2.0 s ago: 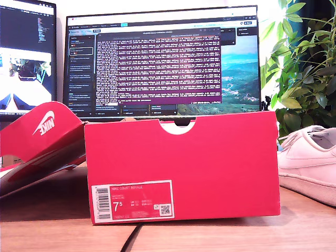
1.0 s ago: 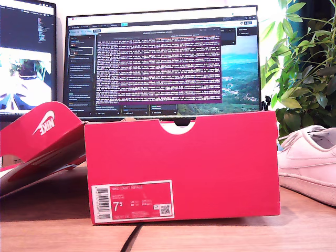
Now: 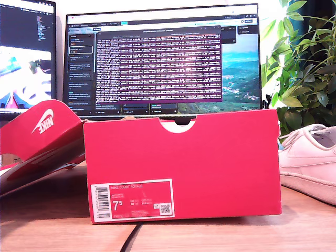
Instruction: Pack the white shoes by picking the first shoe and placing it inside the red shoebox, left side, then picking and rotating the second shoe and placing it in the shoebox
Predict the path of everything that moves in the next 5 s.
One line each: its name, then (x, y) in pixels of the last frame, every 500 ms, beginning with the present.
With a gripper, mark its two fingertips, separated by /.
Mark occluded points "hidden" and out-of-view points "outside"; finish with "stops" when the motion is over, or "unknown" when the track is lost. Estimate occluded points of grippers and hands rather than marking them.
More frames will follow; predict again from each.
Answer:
white sneaker: (318, 165) (318, 165) (318, 165) (318, 165) (318, 165) (318, 165) (279, 127) (231, 79) (188, 48) (170, 84) (161, 110)
left gripper: outside outside outside (72, 165)/(77, 157) (75, 165)/(81, 158) (79, 165)/(86, 159) (81, 164)/(87, 159) (82, 163)/(88, 158) (82, 162)/(88, 157) (79, 161)/(85, 157) (79, 161)/(84, 157)
right gripper: outside outside outside outside outside (310, 173)/(322, 157) (267, 130)/(281, 120) (213, 76)/(229, 73) (166, 40)/(185, 42) (147, 74)/(167, 76) (137, 95)/(159, 97)

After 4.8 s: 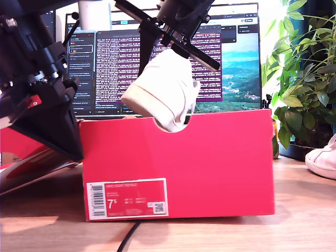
white sneaker: (163, 99) (157, 127) (153, 150) (153, 151) stops
white sneaker: (333, 157) (333, 157) (333, 157) (333, 157) (333, 157) (333, 157) (333, 157) (333, 157) (333, 157) (334, 155) (325, 132)
right gripper: (140, 88)/(161, 89) (134, 106)/(156, 109) (140, 115)/(164, 120) (193, 87)/(219, 91) (246, 59)/(274, 62) (278, 42)/(307, 45) outside outside outside outside outside

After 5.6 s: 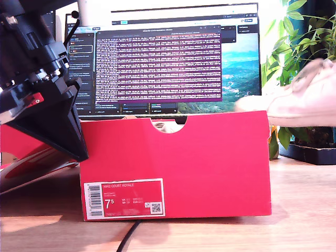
white sneaker: (310, 99) (299, 69) (240, 12) (231, 47) (221, 82) (211, 117) hidden hidden hidden hidden hidden
left gripper: (81, 161)/(88, 156) (81, 161)/(88, 156) (81, 161)/(88, 156) (81, 161)/(88, 156) (81, 161)/(88, 156) (81, 161)/(88, 156) (81, 162)/(88, 157) (81, 162)/(88, 158) (73, 148)/(79, 143) (60, 122)/(66, 118) (46, 97)/(52, 92)
right gripper: outside outside outside outside outside (204, 112)/(216, 114) (201, 123)/(212, 125) (198, 133)/(207, 135) (199, 126)/(206, 127) (203, 108)/(209, 107) (207, 89)/(211, 87)

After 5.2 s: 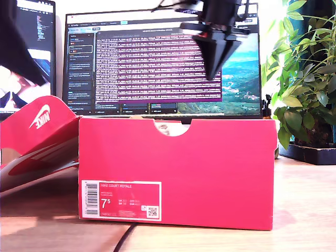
left gripper: (40, 86)/(46, 81) (50, 54)/(55, 49) outside outside outside outside outside outside outside outside outside
right gripper: (209, 81)/(212, 78) (236, 60)/(239, 58) (261, 70)/(265, 69) (286, 99)/(291, 97) (310, 127)/(317, 126) outside outside outside outside outside outside

